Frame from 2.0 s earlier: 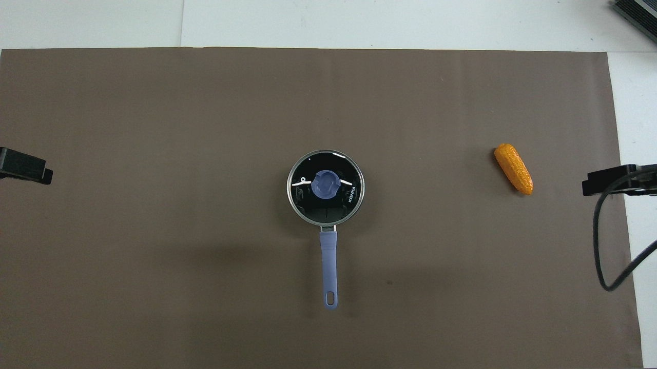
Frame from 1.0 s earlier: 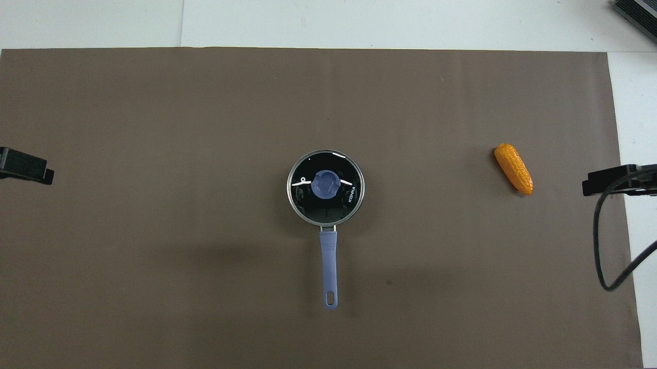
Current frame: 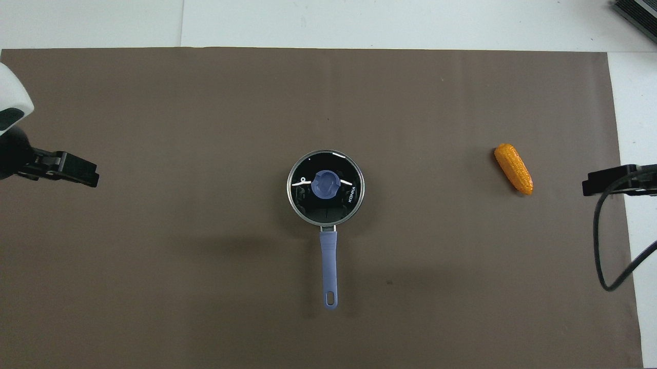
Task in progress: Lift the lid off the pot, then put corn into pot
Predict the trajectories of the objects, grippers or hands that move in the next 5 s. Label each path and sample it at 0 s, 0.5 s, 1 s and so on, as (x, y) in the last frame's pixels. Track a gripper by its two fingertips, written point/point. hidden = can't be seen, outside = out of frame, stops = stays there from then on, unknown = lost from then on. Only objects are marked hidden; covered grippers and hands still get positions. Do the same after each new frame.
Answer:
glass lid with blue knob: (325, 188) (325, 188) (325, 188) (325, 188) (325, 188) (325, 188) (325, 187) (323, 181) (307, 168) (251, 150) (176, 169)
yellow corn cob: (513, 169) (513, 169) (513, 169) (513, 169) (513, 169) (513, 169) (513, 169) (513, 165) (524, 155) (520, 155) (447, 173)
robot's left gripper: (135, 175)/(82, 170) (210, 173)/(161, 169) (276, 171)/(232, 174) (321, 183)/(279, 187) (343, 185)/(303, 187) (340, 185)/(310, 186) (338, 184)/(311, 185) (332, 175)/(303, 176) (290, 150)/(259, 154) (216, 140)/(186, 144) (163, 155)/(134, 157)
robot's right gripper: (651, 192)/(589, 192) (650, 198)/(588, 202) (615, 179)/(563, 188) (563, 148)/(526, 167) (536, 140)/(508, 163) (526, 147)/(502, 171) (520, 155)/(500, 175) (516, 155)/(506, 163) (528, 148)/(514, 154) (521, 157)/(504, 160) (451, 175)/(434, 177)

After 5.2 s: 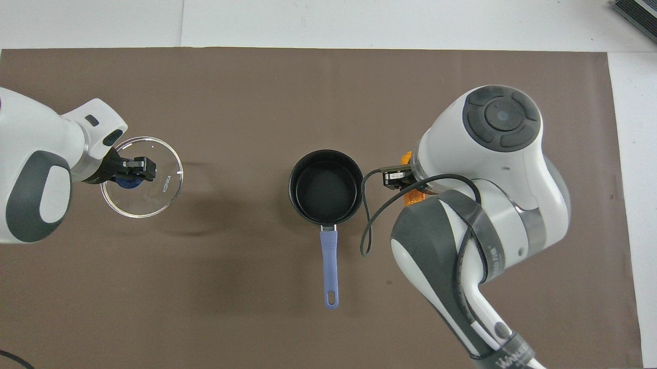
glass lid with blue knob: (142, 177) (122, 213) (124, 221) (127, 228) stops
yellow corn cob: (414, 181) (350, 183) (339, 185) (329, 188) stops
robot's left gripper: (148, 176)/(118, 178) (127, 214)/(100, 215) (129, 228)/(103, 228) (132, 224)/(94, 224) (136, 198)/(94, 198) (122, 180)/(75, 178) (94, 182)/(41, 179) (80, 184)/(24, 180) stops
robot's right gripper: (420, 184)/(403, 185) (355, 175)/(339, 175) (336, 173)/(321, 174) (337, 184)/(322, 186) (333, 184)/(319, 186) (333, 186)/(318, 188) (342, 184)/(308, 189) (363, 162)/(323, 164) (438, 137)/(393, 132) (518, 143)/(466, 132) (572, 165)/(513, 150)

